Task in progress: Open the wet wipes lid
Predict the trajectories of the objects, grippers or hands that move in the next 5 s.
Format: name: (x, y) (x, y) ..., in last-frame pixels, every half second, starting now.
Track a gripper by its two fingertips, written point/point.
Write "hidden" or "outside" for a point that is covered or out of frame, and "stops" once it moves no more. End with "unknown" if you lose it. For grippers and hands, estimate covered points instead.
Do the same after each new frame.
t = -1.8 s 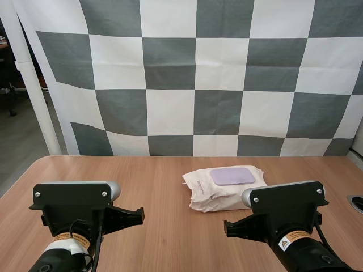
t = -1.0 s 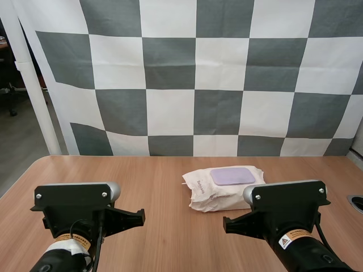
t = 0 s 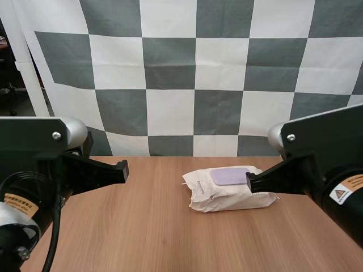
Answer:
robot's left gripper: (88, 139)/(88, 139) (115, 154)/(117, 154) (136, 169)/(163, 186) (169, 177)/(191, 191) (180, 178)/(198, 194) (197, 181)/(211, 203) (201, 191)/(215, 211) (211, 188)/(225, 209) (214, 200)/(216, 203) (218, 196)/(219, 197) (208, 190)/(209, 191)
robot's right gripper: (284, 144)/(284, 144) (281, 138)/(281, 138) (266, 150)/(297, 126) (263, 150)/(292, 126) (260, 149)/(287, 125) (260, 150)/(287, 127) (266, 150)/(291, 126) (264, 151)/(286, 126) (264, 162)/(281, 134) (247, 183)/(255, 154) (245, 180)/(251, 152)

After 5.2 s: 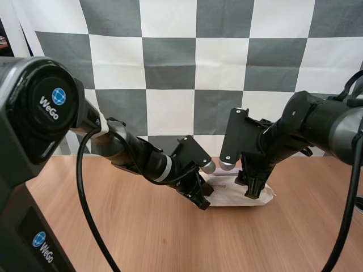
robot's left gripper: (210, 192)/(211, 192) (209, 197)/(209, 198) (210, 198)/(210, 199) (210, 199)/(210, 200) (209, 199)/(210, 200) (209, 201)/(209, 202) (207, 199)/(207, 199) (207, 198)/(207, 199) (207, 200)/(208, 200) stops
robot's right gripper: (239, 182)/(245, 154) (234, 185)/(239, 158) (232, 184)/(236, 158) (233, 183)/(236, 163) (234, 172)/(235, 165) (232, 155)/(233, 154) (234, 162)/(234, 162) (232, 180)/(232, 180) (232, 172)/(232, 172) (226, 160)/(226, 160) (223, 172)/(223, 172)

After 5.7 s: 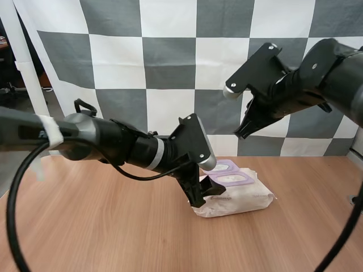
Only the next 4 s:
robot's left gripper: (213, 166)/(222, 192) (183, 141)/(193, 166) (154, 108)/(154, 108) (109, 135)/(109, 135) (98, 162)/(98, 162) (119, 189)/(119, 189) (113, 196)/(113, 196) stops
robot's right gripper: (251, 114)/(251, 114) (269, 69)/(269, 69) (282, 53)/(282, 53) (276, 113)/(276, 113) (265, 173)/(265, 173) (256, 191)/(256, 191) (256, 204)/(256, 204) stops

